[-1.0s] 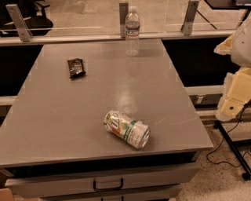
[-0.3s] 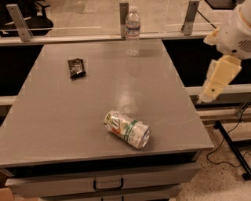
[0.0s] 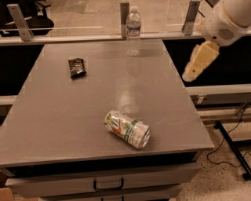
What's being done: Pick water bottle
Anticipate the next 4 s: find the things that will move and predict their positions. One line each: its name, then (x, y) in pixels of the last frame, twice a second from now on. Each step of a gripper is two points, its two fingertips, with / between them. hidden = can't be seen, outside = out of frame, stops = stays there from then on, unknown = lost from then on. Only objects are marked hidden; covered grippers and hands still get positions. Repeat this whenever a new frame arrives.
robot gripper: (187, 80)/(186, 75) (177, 64)/(176, 60) (165, 57)/(167, 52) (150, 51)/(154, 45) (137, 44)/(143, 37) (128, 41)/(134, 34) (121, 40)/(127, 32) (122, 35)/(125, 31) (123, 33)/(125, 29)

